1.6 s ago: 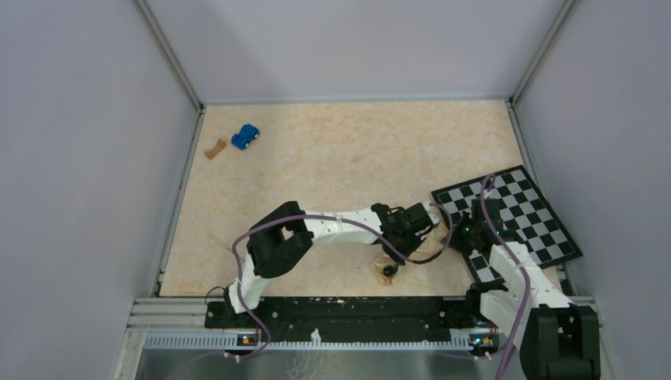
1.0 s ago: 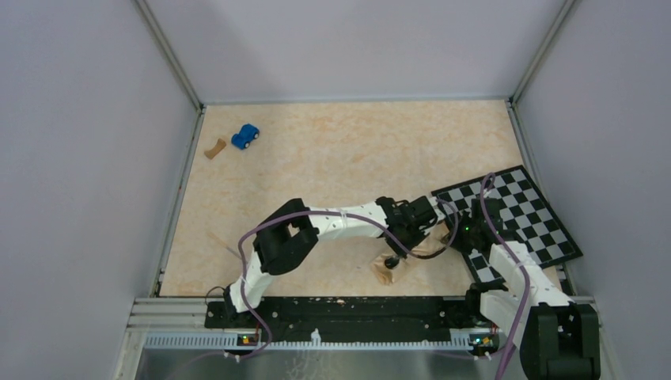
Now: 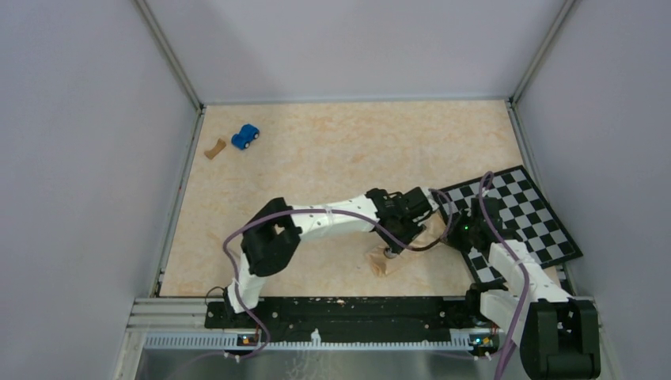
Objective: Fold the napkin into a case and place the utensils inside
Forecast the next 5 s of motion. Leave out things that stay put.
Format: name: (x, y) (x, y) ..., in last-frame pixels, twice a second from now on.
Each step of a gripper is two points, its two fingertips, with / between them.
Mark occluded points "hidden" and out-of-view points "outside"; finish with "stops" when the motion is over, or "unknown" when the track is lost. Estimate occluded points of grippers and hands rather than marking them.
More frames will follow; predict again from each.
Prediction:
thin pale utensil: hidden hidden hidden hidden hidden hidden hidden hidden (214, 257) (247, 221) (318, 214)
robot's left gripper: (390, 240)/(400, 250) (275, 211)/(304, 204) (186, 258)/(196, 228) (182, 291)/(178, 261) (193, 298)/(184, 271) (192, 297)/(182, 273) (192, 295)/(187, 282) (187, 293)/(187, 293) (182, 267)/(182, 267) (220, 206)/(220, 206) (347, 181)/(347, 181)
robot's right gripper: (441, 239)/(441, 239) (439, 238)/(440, 239) (437, 238)/(437, 239) (433, 240)/(434, 240) (432, 239)/(432, 239) (432, 239)/(432, 239) (432, 239)/(432, 239) (432, 239)/(432, 239) (432, 239)/(432, 239) (430, 229)/(435, 232) (389, 216)/(401, 215)

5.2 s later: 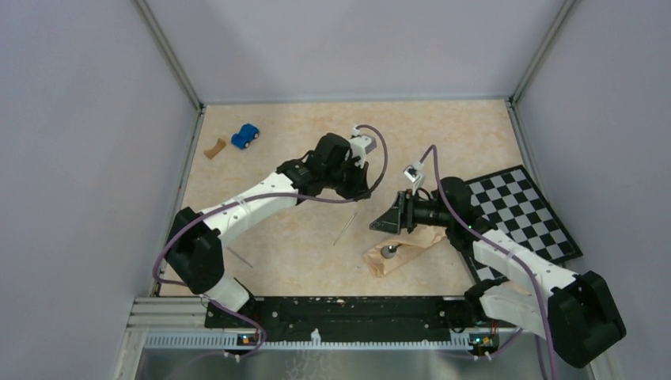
thin pale utensil: (348, 222) (360, 225) (373, 225) (385, 219) (387, 217) (388, 217) (388, 217) (389, 217) hidden hidden (385, 261)
robot's left gripper: (369, 195)/(369, 195) (382, 199)/(382, 199) (390, 202)/(390, 202) (367, 214)/(381, 226) (379, 228)/(383, 232) (384, 229)/(384, 229) (375, 217)/(383, 224) (380, 224)/(382, 226) (381, 223)/(381, 223) (383, 261)/(383, 261) (381, 265)/(381, 265)
robot's right gripper: (370, 225)/(377, 222) (370, 216)/(373, 216) (374, 212)/(374, 212) (389, 207)/(389, 207) (389, 208)/(389, 208) (389, 208)/(389, 208) (389, 208)/(389, 208) (390, 209)/(390, 209) (396, 205)/(402, 210) (433, 226)/(435, 227) (438, 231)/(438, 231)

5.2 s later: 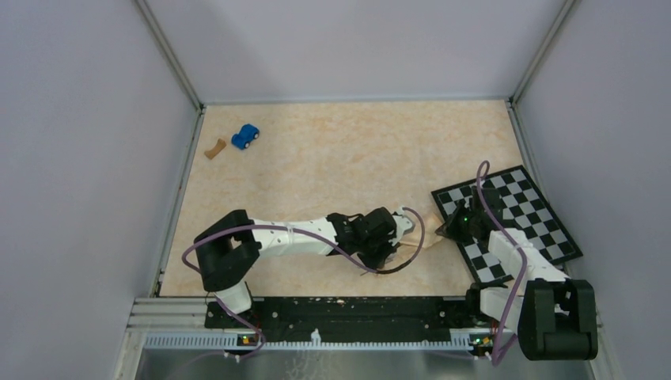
thin pale utensil: (385, 261) (391, 259) (395, 255) (397, 253) stops
thin dark-tipped utensil: hidden hidden hidden (230, 250) (230, 250) (230, 250) (230, 250) (230, 250) (230, 250) (231, 249) (246, 241)
robot's left gripper: (382, 266)/(382, 266) (387, 263)/(387, 263) (397, 258)/(397, 258) (399, 255)/(399, 255) (401, 255)/(401, 255) (401, 249)/(407, 255) (344, 221)/(367, 226) (210, 240)/(228, 214) (210, 248)/(225, 228) (219, 240)/(223, 234) (228, 228)/(228, 228)

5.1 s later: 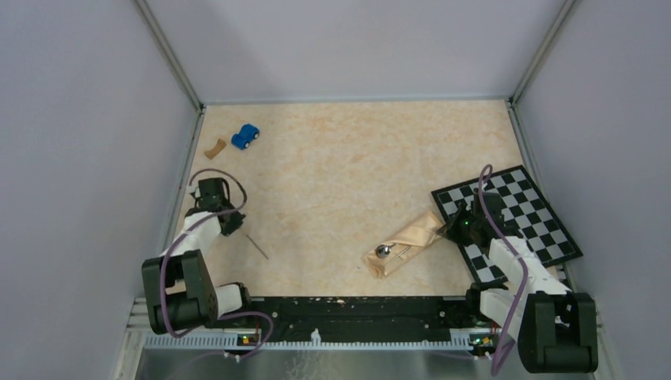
thin dark-tipped utensil: (251, 239) (313, 242) (366, 263) (373, 262) (378, 260) (380, 260) (381, 259) (383, 258) (391, 254) (401, 251) (403, 251)
robot's left gripper: (240, 224)/(240, 224) (346, 217)/(346, 217) (391, 253)/(391, 253) (398, 254)/(398, 254) (399, 249)/(403, 254) (368, 255)/(377, 264) (360, 263)/(364, 266) (361, 267)/(364, 270) (375, 269)/(375, 269) (391, 265)/(391, 265) (398, 265)/(398, 265)

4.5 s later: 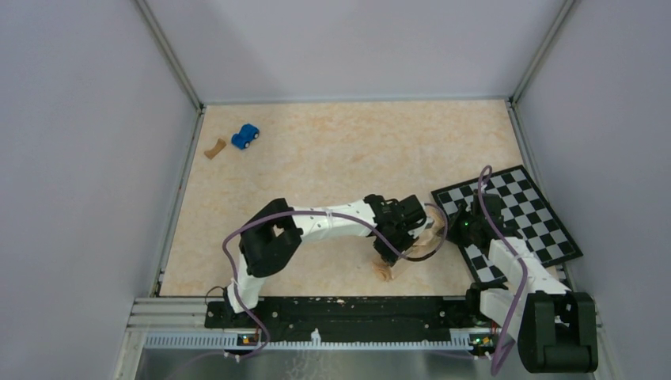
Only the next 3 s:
robot's left gripper: (392, 265)/(392, 265) (398, 265)/(398, 265) (399, 261)/(401, 262) (385, 266)/(388, 268) (387, 276)/(389, 277) (387, 265)/(396, 271) (352, 156)/(374, 182)
robot's right gripper: (438, 233)/(438, 233) (438, 232)/(438, 232) (439, 232)/(439, 232) (439, 232)/(439, 232) (436, 233)/(436, 233) (427, 219)/(431, 221) (449, 155)/(468, 152)

